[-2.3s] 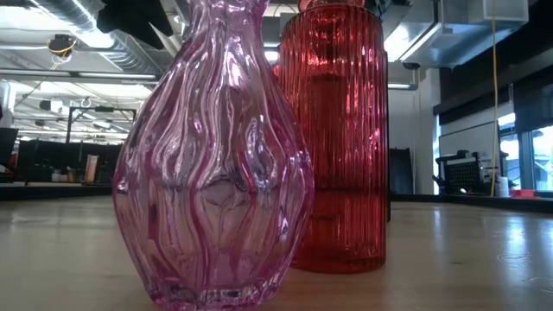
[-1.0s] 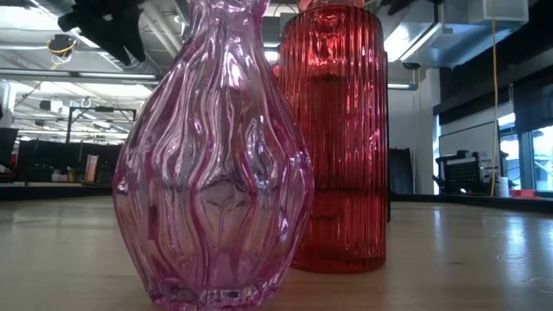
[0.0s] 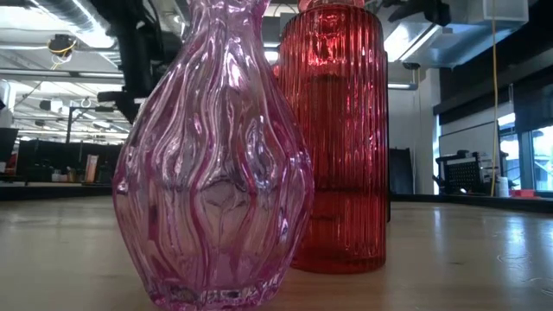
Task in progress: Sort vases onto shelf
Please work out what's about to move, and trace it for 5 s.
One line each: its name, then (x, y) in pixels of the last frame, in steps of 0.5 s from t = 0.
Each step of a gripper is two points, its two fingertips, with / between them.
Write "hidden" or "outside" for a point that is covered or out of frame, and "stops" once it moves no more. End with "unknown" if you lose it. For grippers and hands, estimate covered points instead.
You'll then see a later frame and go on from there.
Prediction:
robot's left gripper: (142, 132)/(156, 131) (135, 134)/(148, 134) (132, 145)/(146, 146) (131, 145)/(145, 147) (134, 145)/(144, 146) (170, 85)/(178, 83) (217, 38)/(225, 33) (239, 55)/(246, 52) (244, 63)/(250, 60) (249, 74)/(256, 70) (254, 74)/(262, 70)
robot's right gripper: (385, 9)/(389, 21) (384, 11)/(389, 22) (384, 11)/(389, 22) (383, 13)/(388, 24) (382, 15)/(387, 25) (377, 25)/(382, 35) (373, 32)/(378, 41) (378, 36)/(384, 45) stops

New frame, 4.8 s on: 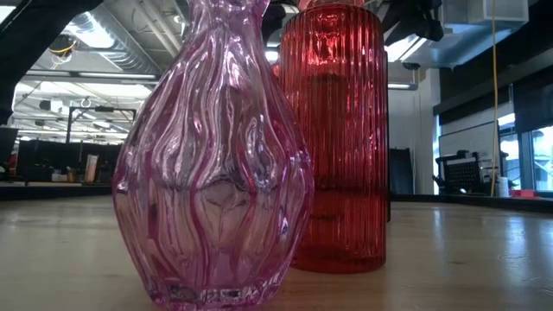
robot's left gripper: (253, 74)/(260, 70) (254, 74)/(262, 70) (256, 65)/(267, 60) (226, 36)/(232, 32) (222, 44)/(222, 44) (215, 98)/(215, 98) (233, 104)/(233, 104) (248, 100)/(248, 100) (259, 99)/(259, 99) stops

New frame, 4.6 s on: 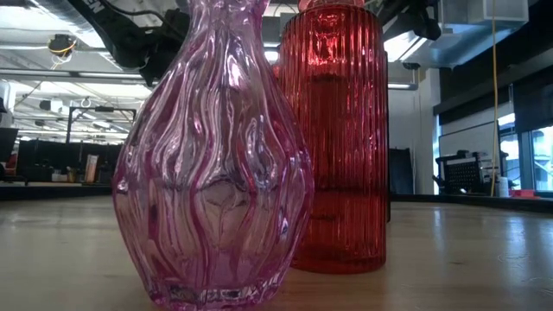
robot's left gripper: (259, 102)/(259, 102) (261, 98)/(261, 98) (265, 100)/(265, 100) (265, 103)/(265, 103) (267, 96)/(267, 96) (268, 94)/(268, 94) (267, 95)/(267, 95) (270, 90)/(270, 90) (262, 98)/(262, 98) (207, 63)/(207, 63) outside
robot's right gripper: (374, 33)/(380, 43) (374, 33)/(380, 43) (374, 33)/(380, 43) (374, 33)/(380, 42) (374, 33)/(380, 42) (374, 33)/(380, 42) (374, 32)/(380, 42) (374, 32)/(380, 42) (374, 31)/(380, 41) (375, 24)/(379, 35) outside/(439, 17)

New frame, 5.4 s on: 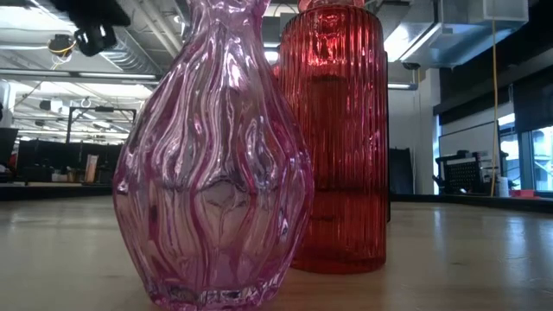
clear textured glass vase: hidden hidden hidden hidden hidden hidden hidden (408, 31) (347, 17) hidden hidden
robot's left gripper: (129, 23)/(129, 23) (132, 37)/(132, 37) (134, 36)/(134, 36) (134, 36)/(134, 36) (137, 38)/(137, 38) (140, 41)/(140, 41) (142, 43)/(142, 43) (147, 57)/(147, 57) (153, 64)/(153, 64) stops
robot's right gripper: outside outside outside outside outside outside outside outside outside (356, 14)/(357, 15) (343, 10)/(345, 24)

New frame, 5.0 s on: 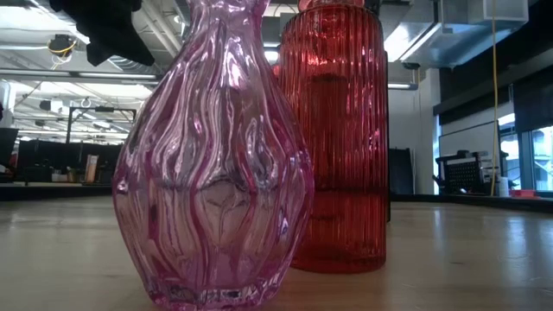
robot's left gripper: (153, 64)/(153, 64) (152, 64)/(152, 64) (153, 64)/(153, 64) (154, 62)/(154, 62) (155, 61)/(155, 61) (155, 61)/(155, 61) (155, 61)/(155, 61) (155, 61)/(155, 61) (155, 61)/(155, 61) (155, 61)/(155, 61) (117, 51)/(117, 51)
robot's right gripper: (343, 10)/(345, 24) outside outside (408, 45)/(408, 46) (393, 58)/(393, 58) (362, 61)/(362, 61) (350, 54)/(350, 54) (342, 59)/(342, 59) (339, 57)/(339, 57) (337, 60)/(337, 60) (359, 87)/(359, 87)

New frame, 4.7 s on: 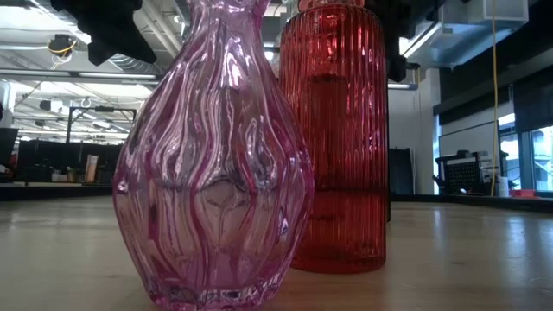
robot's left gripper: (155, 61)/(155, 61) outside outside outside outside outside outside outside outside outside outside
robot's right gripper: (338, 63)/(338, 63) (372, 89)/(372, 89) (395, 75)/(395, 75) (405, 75)/(405, 75) (407, 73)/(407, 73) (385, 13)/(387, 26) outside outside outside outside outside

